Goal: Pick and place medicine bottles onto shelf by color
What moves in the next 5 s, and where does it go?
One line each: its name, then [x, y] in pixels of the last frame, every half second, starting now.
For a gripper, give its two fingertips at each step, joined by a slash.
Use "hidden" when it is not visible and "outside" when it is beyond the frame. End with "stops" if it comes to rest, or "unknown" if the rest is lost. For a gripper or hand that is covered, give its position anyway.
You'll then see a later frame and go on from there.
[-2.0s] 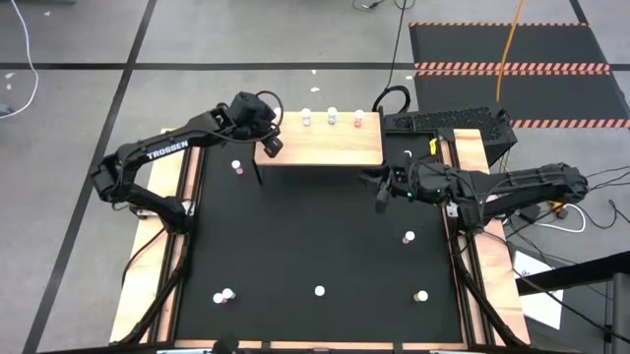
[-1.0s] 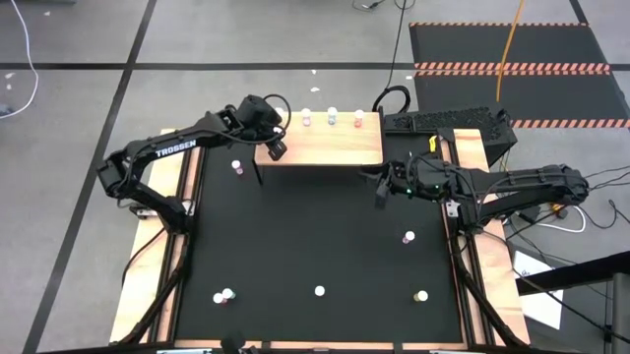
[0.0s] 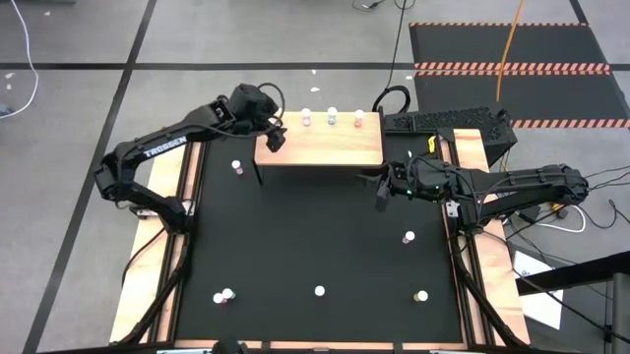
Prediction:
left gripper: [273, 131]/[281, 119] [242, 139]/[249, 127] [231, 155]/[237, 143] [233, 167]/[238, 155] [235, 170]/[241, 158] [236, 170]/[242, 158] [234, 170]/[242, 159] [233, 171]/[241, 160] stops

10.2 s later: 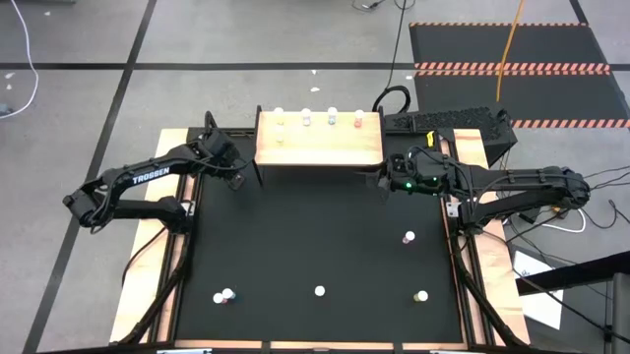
pink medicine bottle: hidden hidden hidden hidden [249, 144] [276, 144] [307, 143] [311, 137] stops
left gripper: [232, 175]/[240, 168] [233, 174]/[239, 168] [234, 171]/[240, 165] [229, 165]/[235, 159] [238, 152]/[244, 145] [272, 147]/[277, 140] [304, 146]/[309, 139] [309, 139]/[314, 133] stops
right gripper: [355, 173]/[358, 167] [355, 174]/[358, 168] [353, 178]/[356, 173] [353, 179]/[356, 174] [353, 184]/[356, 179] [355, 194]/[358, 186] [359, 200]/[362, 191] [363, 198]/[366, 189] [365, 195]/[368, 186] [368, 193]/[370, 184] [370, 191]/[372, 183]

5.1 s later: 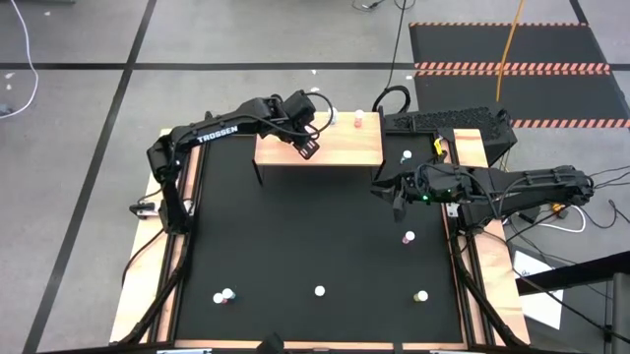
left gripper: [305, 139]/[311, 132] [302, 139]/[311, 130] [299, 140]/[311, 129] [279, 182]/[290, 172] [259, 225]/[269, 215] [223, 279]/[237, 276] [212, 297]/[227, 292] [218, 301]/[226, 290] [225, 301]/[228, 287] [227, 299]/[230, 285] [227, 297]/[231, 285]
right gripper: [370, 191]/[372, 183] [370, 190]/[372, 182] [369, 190]/[372, 182] [366, 200]/[368, 192] [362, 210]/[363, 202] [362, 222]/[362, 213] [344, 247]/[345, 238] [337, 259]/[339, 250] stops

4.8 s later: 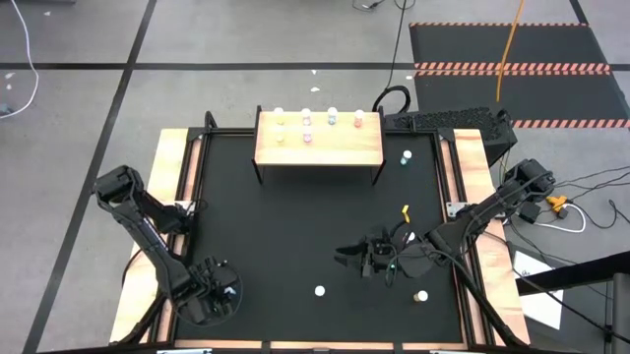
blue medicine bottle: [229, 291] [229, 291] [230, 290] hidden hidden hidden hidden hidden hidden hidden [273, 250]
left gripper: [227, 297]/[230, 284] [227, 296]/[231, 285] [227, 295]/[232, 286] [231, 294]/[237, 286] [238, 293]/[245, 287] [232, 292]/[239, 286] [223, 296]/[230, 291] [222, 297]/[228, 292] [226, 294]/[233, 289] [244, 283]/[251, 277] [270, 252]/[276, 245]
right gripper: [334, 259]/[336, 250] [334, 259]/[336, 249] [334, 259]/[336, 249] [335, 258]/[337, 249] [338, 256]/[340, 247] [342, 249]/[344, 239] [341, 248]/[343, 238] [341, 248]/[343, 238] [341, 246]/[343, 237] [341, 246]/[343, 237] [349, 240]/[350, 231]

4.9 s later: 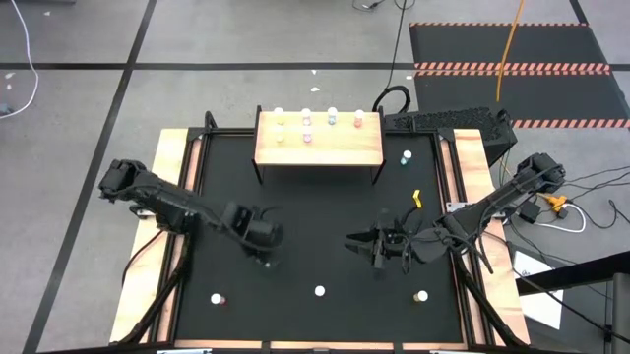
blue medicine bottle: [266, 263] [302, 198] [325, 144] [325, 135] [330, 135] [328, 145] [327, 155] [329, 163] [329, 163] [335, 150] [341, 142]
left gripper: [263, 265]/[269, 259] [298, 200]/[304, 193] [322, 147]/[328, 140] [322, 139]/[327, 132] [328, 139]/[330, 131] [324, 148]/[327, 140] [321, 157]/[325, 149] [323, 164]/[327, 157] [322, 165]/[328, 155] [327, 138]/[330, 129] [337, 120]/[338, 115]
right gripper: [344, 245]/[345, 236] [369, 220]/[370, 210] [379, 210]/[381, 202] [377, 188]/[379, 180] [365, 160]/[371, 153] [350, 156]/[354, 152] [335, 152]/[338, 150] [329, 163]/[331, 159] [329, 165]/[330, 160] [332, 154]/[337, 146] [335, 146]/[343, 137]

